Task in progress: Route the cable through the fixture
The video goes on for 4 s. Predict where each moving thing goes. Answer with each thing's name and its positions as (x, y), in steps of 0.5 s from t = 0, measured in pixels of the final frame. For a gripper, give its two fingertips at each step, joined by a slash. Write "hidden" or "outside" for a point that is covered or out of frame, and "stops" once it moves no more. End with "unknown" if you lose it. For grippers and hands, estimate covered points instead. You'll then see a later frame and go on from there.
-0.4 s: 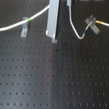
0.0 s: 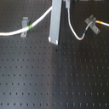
white cable with colored bands: (69, 13) (64, 15) (59, 16) (55, 18) (55, 19) (54, 22) (53, 21) (53, 22) (53, 24)
robot gripper: (67, 8)/(69, 7) (62, 10)/(64, 9) (57, 12)/(58, 11) (52, 14)/(54, 13) (51, 16)/(52, 15) (50, 19)/(52, 18) (48, 21)/(49, 20) (48, 23)/(49, 21) (49, 24)/(50, 23)

